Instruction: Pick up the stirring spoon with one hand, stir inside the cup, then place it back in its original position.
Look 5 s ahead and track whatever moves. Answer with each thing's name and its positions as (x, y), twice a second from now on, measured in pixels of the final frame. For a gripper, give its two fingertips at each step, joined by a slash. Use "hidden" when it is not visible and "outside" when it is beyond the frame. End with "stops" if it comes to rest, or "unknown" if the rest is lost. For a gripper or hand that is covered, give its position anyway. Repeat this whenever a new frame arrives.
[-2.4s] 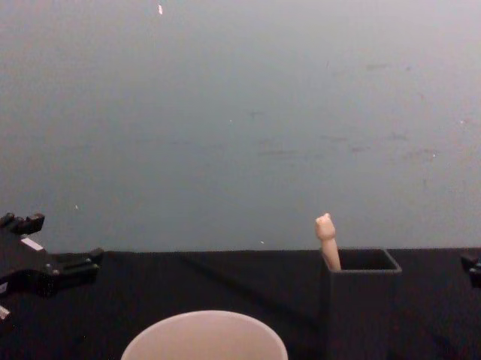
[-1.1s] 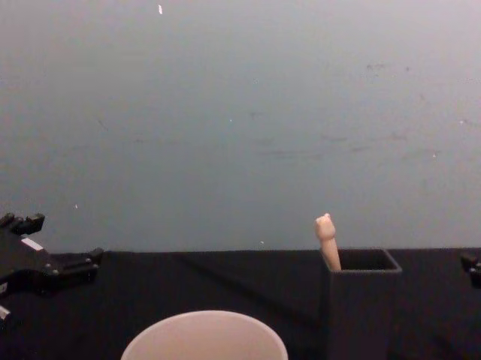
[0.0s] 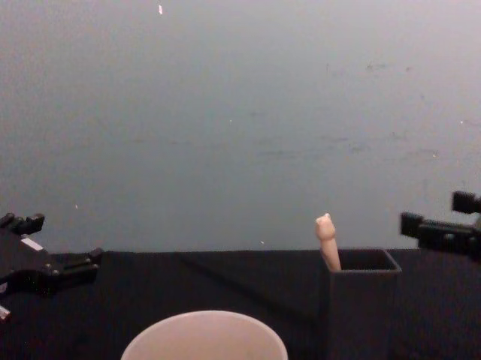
spoon with beige handle: (340, 289) (340, 289) (340, 289) (340, 289) (340, 289) (340, 289) (340, 288) (342, 285) (343, 274) (352, 230) (345, 202)
robot's right gripper: (407, 221)/(457, 199) (341, 257)/(388, 228) (316, 255)/(364, 228) (304, 246)/(353, 222) (300, 249)/(349, 224) (301, 249)/(348, 224) (311, 243)/(337, 229) (322, 239)/(331, 233) (325, 230)/(334, 225) (340, 180)/(350, 176) (352, 124)/(362, 122)

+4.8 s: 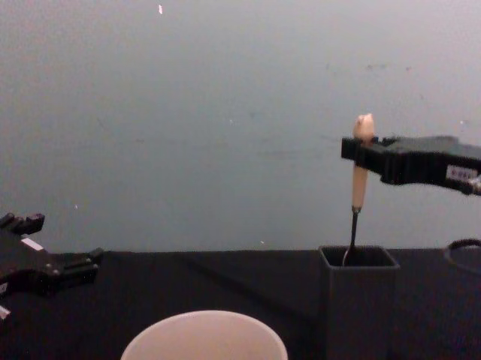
spoon with beige handle: (357, 204) (328, 198) (298, 192) (266, 204) (235, 238) (222, 257) (218, 276) (215, 296) (214, 308) (216, 310) (224, 312)
robot's right gripper: (349, 144)/(359, 141) (353, 99)/(363, 97) (310, 97)/(320, 95) (248, 144)/(259, 141) (222, 174)/(233, 170) (212, 198)/(224, 193) (205, 225)/(217, 219) (203, 241)/(215, 235) (204, 251)/(215, 245) (204, 254)/(216, 248) (213, 252)/(225, 245)

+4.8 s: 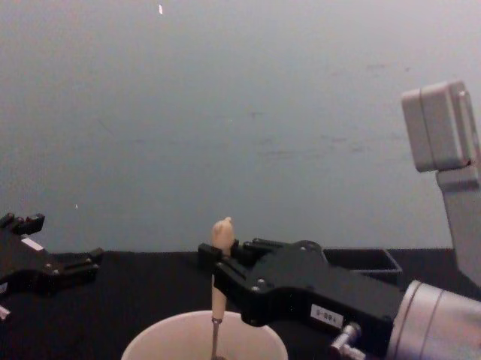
spoon with beige handle: (218, 310) (232, 314) (221, 333) (199, 336) (200, 331) (214, 321) (225, 322) (228, 338) (202, 344) (194, 322) (213, 309)
robot's right gripper: (207, 252)/(219, 246) (222, 254)/(233, 247) (211, 270)/(222, 262) (180, 282)/(192, 273) (188, 261)/(200, 254) (208, 256)/(220, 250) (215, 259)/(227, 253) (217, 278)/(228, 270) (188, 286)/(200, 277) (177, 265)/(189, 257) (202, 249)/(213, 243)

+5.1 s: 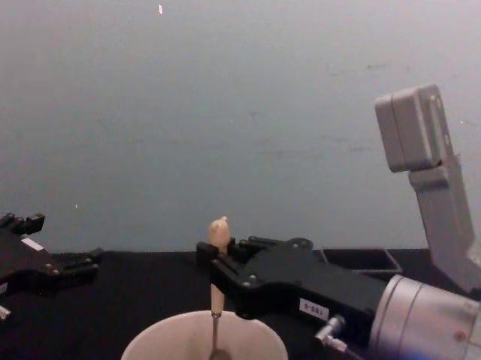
spoon with beige handle: (217, 307) (222, 310) (229, 331) (220, 325) (212, 319) (203, 313) (216, 311) (221, 295) (247, 253) (289, 202) (330, 151)
robot's right gripper: (205, 251)/(216, 244) (211, 254)/(222, 248) (216, 274)/(227, 266) (186, 297)/(198, 288) (167, 280)/(180, 271) (189, 258)/(200, 251) (205, 257)/(216, 251) (207, 245)/(218, 239) (213, 186)/(225, 182) (256, 93)/(268, 90) (328, 71)/(339, 69)

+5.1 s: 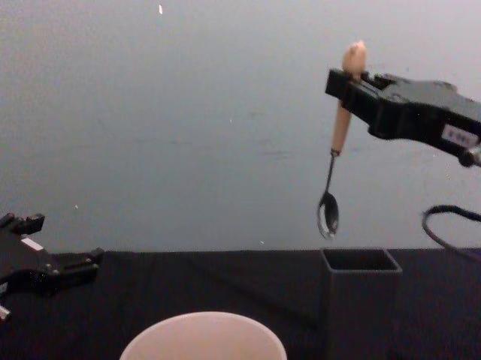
spoon with beige handle: (338, 141) (348, 177) (357, 213) (357, 252) (356, 271) (355, 272) (350, 278) (346, 285) (342, 290) stops
robot's right gripper: (336, 81)/(347, 79) (358, 116)/(368, 114) (357, 150)/(367, 147) (348, 201)/(358, 197) (345, 219)/(355, 215) (341, 218)/(357, 211) (326, 222)/(368, 205) (321, 223)/(375, 202) (397, 180)/(459, 167) (411, 256)/(471, 239) (410, 264)/(470, 247)

